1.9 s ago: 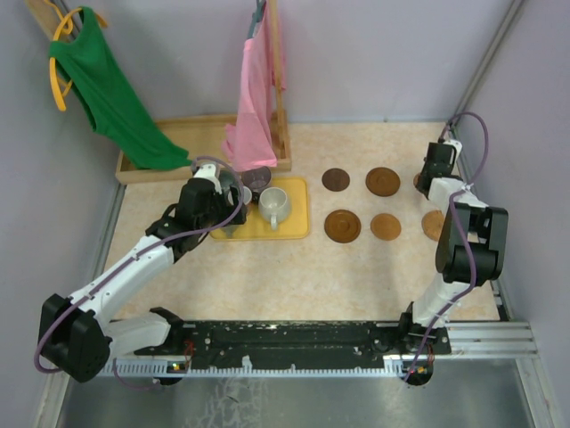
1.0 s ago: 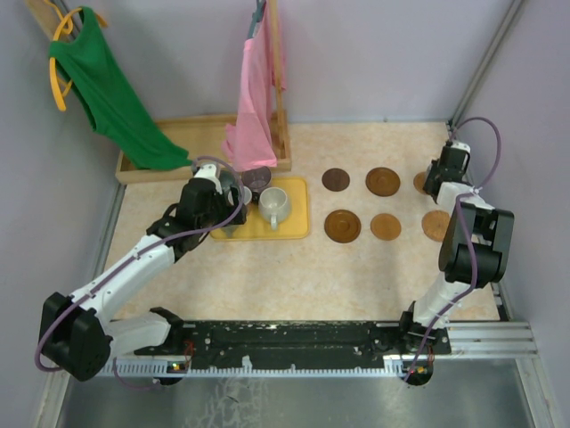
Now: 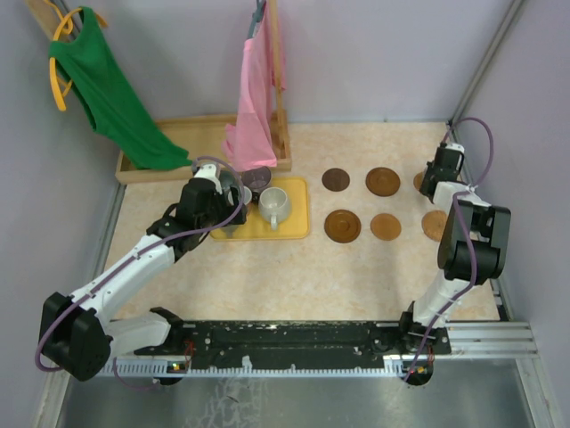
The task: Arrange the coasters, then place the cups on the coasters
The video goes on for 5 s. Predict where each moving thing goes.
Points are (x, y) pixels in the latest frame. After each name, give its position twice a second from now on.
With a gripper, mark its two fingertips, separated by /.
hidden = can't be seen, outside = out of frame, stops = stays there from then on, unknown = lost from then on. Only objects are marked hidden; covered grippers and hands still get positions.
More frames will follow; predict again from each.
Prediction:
robot's left gripper: (217, 210)/(246, 208) (217, 210)/(246, 208) (217, 210)/(246, 208) (217, 210)/(246, 208) (216, 210)/(246, 208) (216, 209)/(246, 207) (211, 210)/(240, 207) (206, 210)/(236, 206) stops
robot's right gripper: (429, 189)/(431, 190) (429, 189)/(432, 190) (428, 189)/(434, 191) (429, 191)/(435, 193) (430, 179)/(438, 182) (374, 174)/(383, 176) (293, 201)/(302, 201) (271, 212)/(280, 211) (268, 220)/(277, 219) (273, 219)/(281, 218) (275, 218)/(280, 217)

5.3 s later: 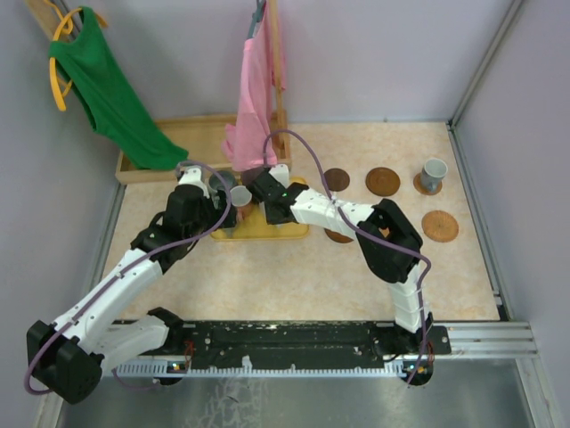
large cream mug: (274, 206) hidden hidden hidden (352, 176) (371, 169) (379, 166) (382, 168) (384, 172) stops
robot's right gripper: (276, 218)/(281, 217) (286, 220)/(291, 219) (291, 212)/(295, 211) (303, 211)/(308, 210) (344, 187)/(349, 187) (377, 181)/(381, 182) (383, 177)/(388, 177) (383, 180)/(388, 180) (384, 183)/(389, 184) stops

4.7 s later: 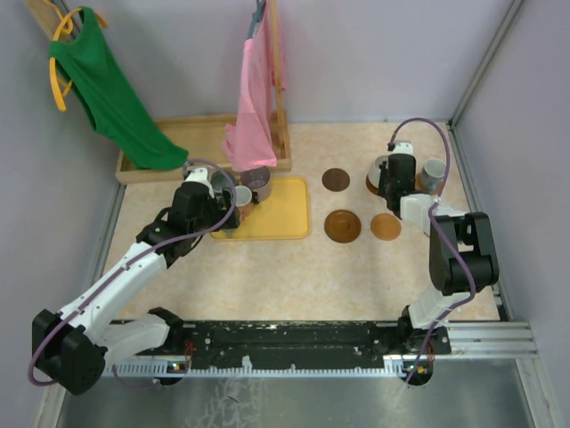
robot's right gripper: (384, 184)/(389, 185) (385, 185)/(389, 185) (385, 185)/(392, 186) (386, 183)/(396, 184) (380, 174)/(392, 176) (320, 176)/(330, 175) (270, 189)/(279, 187) (254, 193)/(262, 191) (249, 195)/(257, 192) stops

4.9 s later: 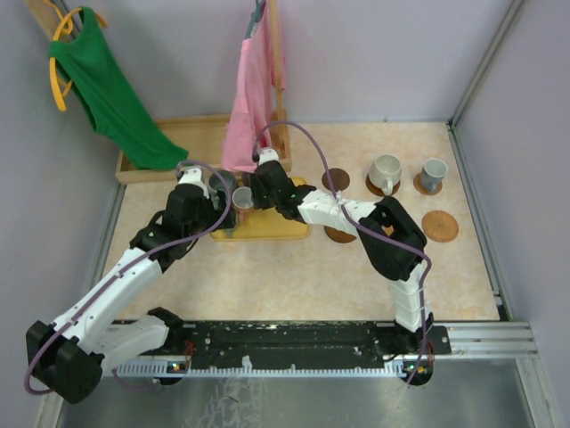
purple mug: (256, 183) (256, 183) (256, 183) (256, 183) (257, 182) (259, 181) (260, 183) (274, 190) (284, 190) (297, 183) (335, 192)
robot's right gripper: (252, 198)/(260, 196) (250, 192)/(258, 190) (255, 198)/(263, 195) (254, 201)/(262, 199) (262, 196)/(268, 194) (263, 194)/(269, 192) (264, 195)/(267, 194) (279, 204)/(282, 203) (288, 202)/(291, 201) (301, 198)/(305, 197) (343, 206)/(346, 205)

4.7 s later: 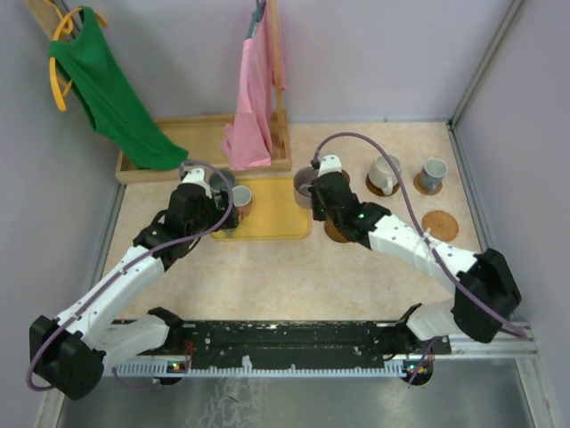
purple mug: (308, 186) (348, 194) (389, 202) hidden hidden hidden hidden hidden hidden hidden hidden
robot's right gripper: (314, 202)/(317, 201) (356, 212)/(359, 212) (390, 219)/(394, 219) (414, 223)/(417, 224) (426, 225)/(429, 227) (434, 227)/(438, 229) (436, 228)/(439, 229) stops

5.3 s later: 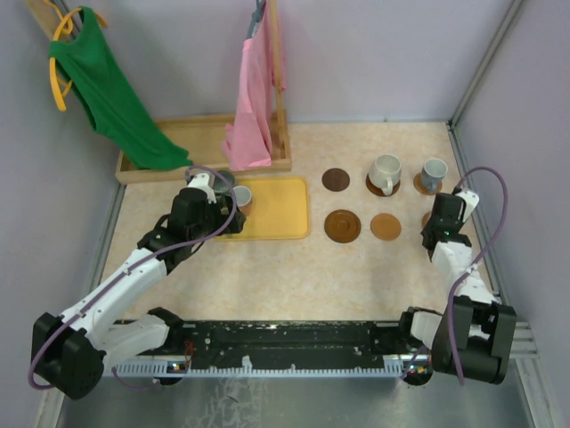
robot's left gripper: (215, 218)/(244, 216) (215, 218)/(244, 216) (215, 218)/(244, 216) (215, 218)/(244, 216) (215, 218)/(243, 216) (215, 218)/(243, 216) (215, 218)/(243, 216) (212, 214)/(241, 211) (210, 211)/(240, 207) (203, 216)/(233, 210) (184, 218)/(213, 207)
robot's right gripper: (435, 230)/(443, 235) (443, 226)/(445, 228) (432, 229)/(433, 229) (436, 235)/(437, 236) (444, 240)/(445, 240) (447, 242)/(447, 242) (439, 221)/(439, 221) (403, 204)/(404, 205) (376, 205)/(377, 205) (298, 198)/(299, 198) (257, 209)/(259, 209)

